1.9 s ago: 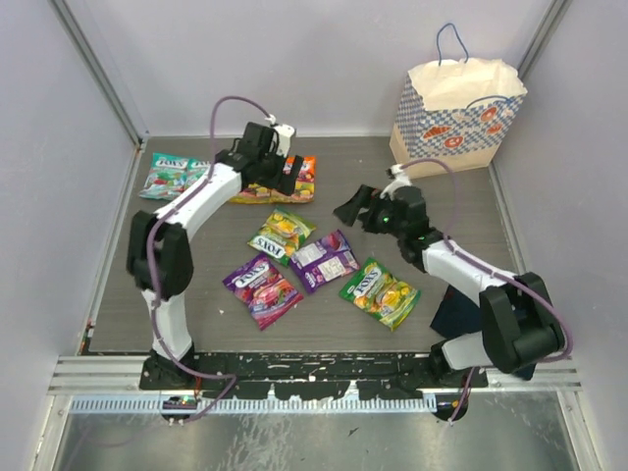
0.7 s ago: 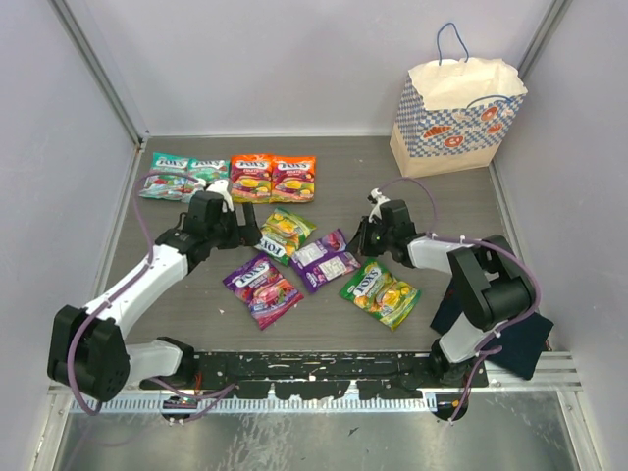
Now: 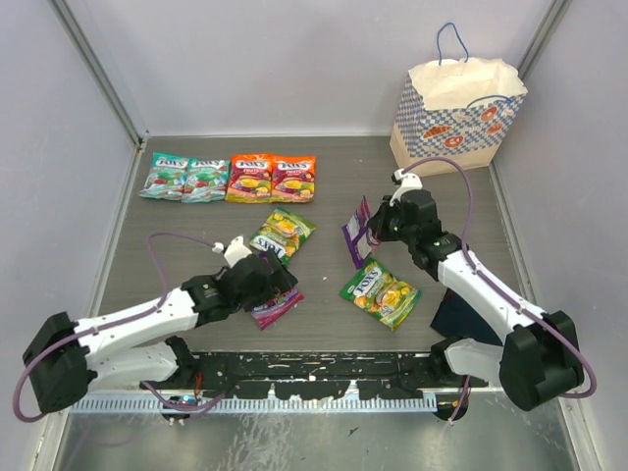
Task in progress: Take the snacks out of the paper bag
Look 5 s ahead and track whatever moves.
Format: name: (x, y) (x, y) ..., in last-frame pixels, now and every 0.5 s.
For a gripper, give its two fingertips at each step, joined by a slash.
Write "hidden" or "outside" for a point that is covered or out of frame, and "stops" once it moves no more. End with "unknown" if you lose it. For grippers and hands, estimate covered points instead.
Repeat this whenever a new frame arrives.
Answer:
purple berries candy packet: (263, 290) (261, 291) (250, 291) (247, 286) (242, 274) (220, 254) (196, 240) (175, 243) (161, 238) (153, 232) (150, 229)
purple berries candy packet: (360, 234) (363, 234) (359, 236) (357, 239) (354, 245) (346, 249) (339, 252) (339, 252) (336, 255) (335, 258) (328, 250)
robot's left gripper: (266, 293)/(294, 278) (260, 298)/(288, 278) (208, 286)/(240, 268) (229, 292)/(264, 294) (229, 281)/(262, 283) (201, 267)/(234, 262) (181, 246)/(213, 244) (156, 251)/(189, 252) (138, 244)/(170, 250) (132, 231)/(163, 242) (150, 173)/(186, 185)
robot's right gripper: (369, 223)/(369, 223) (372, 223)/(372, 223) (369, 226)/(369, 226) (368, 228)/(369, 228) (365, 234)/(366, 234) (352, 240)/(352, 240) (350, 240)/(351, 239) (350, 242)/(350, 242) (347, 245)/(348, 245) stops

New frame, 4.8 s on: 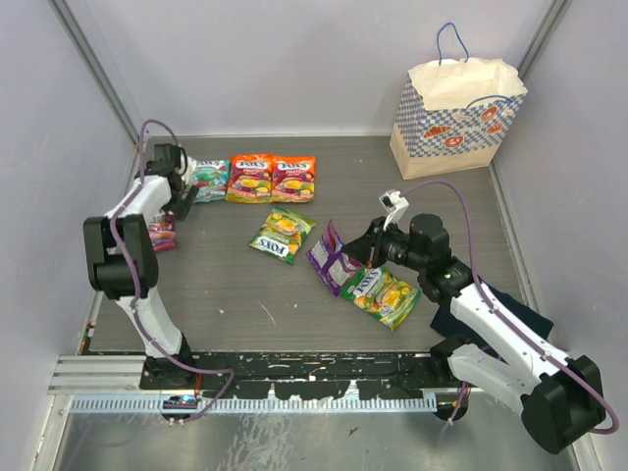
purple berries candy packet: (335, 259) (313, 230) (243, 230) (200, 232) (207, 218) (225, 195) (236, 212) (242, 228) (225, 237) (207, 246) (196, 246)
robot's left gripper: (144, 202)/(175, 216) (132, 178)/(171, 165) (140, 228)/(164, 201) (130, 226)/(155, 198) (121, 225)/(147, 196) (119, 221)/(145, 192) (193, 214)/(225, 204) (230, 220)/(263, 222) (226, 232)/(258, 233) (192, 254)/(225, 247) (179, 244)/(211, 235)
robot's right gripper: (342, 247)/(343, 247) (312, 218)/(312, 218) (227, 210)/(227, 210) (196, 207)/(196, 206) (196, 202)/(196, 201) (221, 240)/(225, 218) (263, 195)/(291, 172) (320, 176)/(350, 173) (323, 170)/(351, 168) (321, 171)/(348, 169) (317, 174)/(343, 171)

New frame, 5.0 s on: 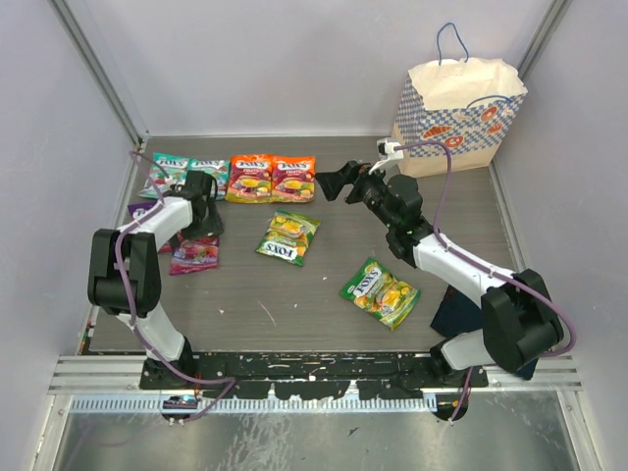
purple berries candy packet: (196, 246) (196, 238) (196, 231) stops
green and yellow candy packet: (289, 236) (289, 236) (289, 236) (289, 236) (289, 236) (289, 236) (289, 236) (289, 236) (290, 236) (291, 235) (319, 239)
robot's left gripper: (179, 245)/(211, 236) (182, 234)/(213, 227) (185, 224)/(217, 221) (165, 206)/(198, 199) (145, 247)/(167, 234) (152, 252)/(166, 241) (142, 238)/(163, 218) (247, 215)/(280, 216) (270, 243)/(301, 245) (273, 236)/(302, 234) (304, 228)/(330, 226)
robot's right gripper: (317, 174)/(343, 171) (317, 173)/(343, 169) (316, 175)/(342, 172) (311, 174)/(336, 170) (307, 177)/(331, 172) (307, 177)/(329, 172) (307, 177)/(329, 172) (312, 166)/(336, 167) (313, 218)/(328, 215) (315, 223)/(315, 223) (346, 245)/(346, 245)

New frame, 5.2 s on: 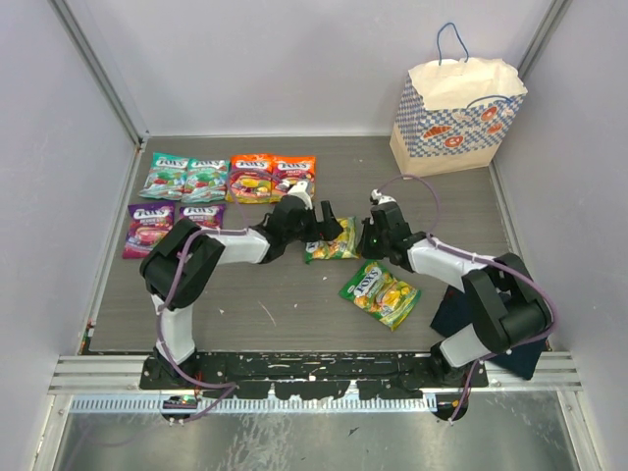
green and yellow candy packet: (331, 240) (312, 232) (286, 240) (305, 263) (315, 264) (318, 264) (318, 262) (319, 260) (322, 259) (320, 264) (311, 274)
robot's left gripper: (315, 229)/(340, 228) (250, 197)/(275, 187) (175, 196)/(205, 180) (212, 224)/(242, 212) (256, 270)/(280, 265) (268, 261)/(291, 258) (286, 275)/(305, 276) (305, 271)/(321, 267) (308, 268)/(324, 265) (296, 272)/(323, 269) (285, 256)/(309, 251)
robot's right gripper: (358, 250)/(359, 250) (335, 205)/(335, 205) (256, 215)/(256, 215) (335, 258)/(336, 258) (345, 253)/(360, 253) (321, 239)/(332, 236) (323, 252)/(327, 252) (328, 253)/(332, 254) (332, 254)/(336, 254) (332, 251)/(335, 252) (320, 272)/(322, 273)

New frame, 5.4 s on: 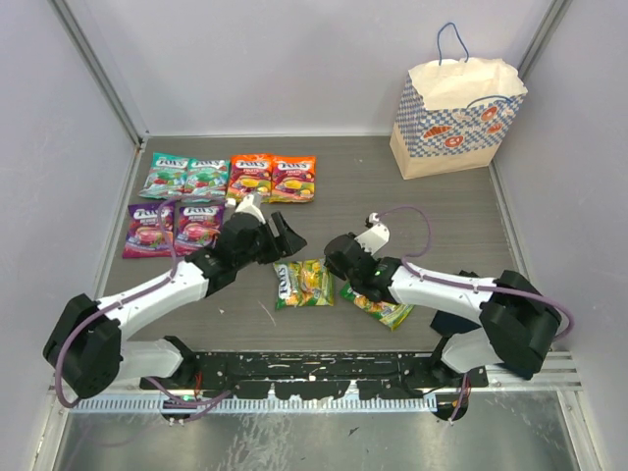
green and yellow candy packet: (303, 284) (301, 275) (294, 255) (284, 248) (284, 249) (283, 249) (281, 247) (279, 245) (276, 242) (272, 239) (268, 236)
robot's left gripper: (284, 248)/(304, 241) (302, 263)/(316, 255) (289, 236)/(314, 233) (278, 239)/(310, 235) (290, 227)/(317, 217) (318, 239)/(328, 235) (310, 263)/(320, 259) (238, 281)/(260, 271) (272, 273)/(297, 268) (266, 255)/(289, 248) (256, 253)/(277, 243)
robot's right gripper: (330, 256)/(334, 259) (332, 273)/(333, 273) (310, 288)/(313, 288) (338, 255)/(351, 257) (353, 270)/(366, 273) (358, 269)/(370, 272) (357, 270)/(370, 273) (353, 272)/(366, 274) (350, 272)/(364, 275) (351, 278)/(364, 280) (350, 278)/(363, 280)

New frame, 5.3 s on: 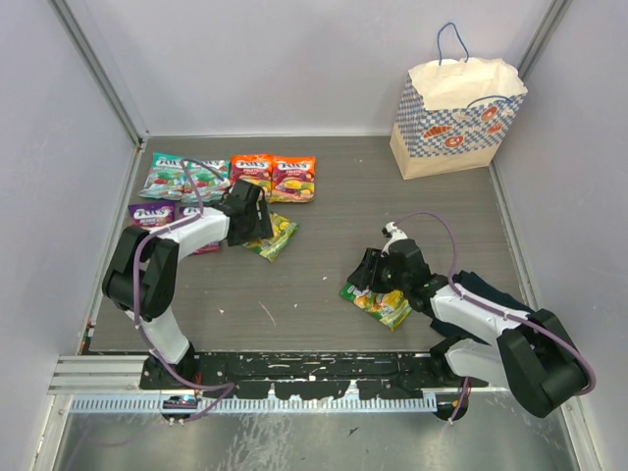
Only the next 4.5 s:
green and yellow candy packet: (265, 234) (263, 235) (263, 235) (259, 239) (249, 243) (246, 244) (247, 242) (247, 239) (246, 236) (245, 232)
robot's left gripper: (243, 241)/(267, 236) (248, 223)/(276, 219) (258, 235)/(286, 223) (251, 246)/(278, 242) (239, 255)/(265, 259) (230, 233)/(263, 237) (228, 244)/(260, 247) (233, 233)/(264, 237) (230, 215)/(261, 221) (234, 219)/(264, 219)

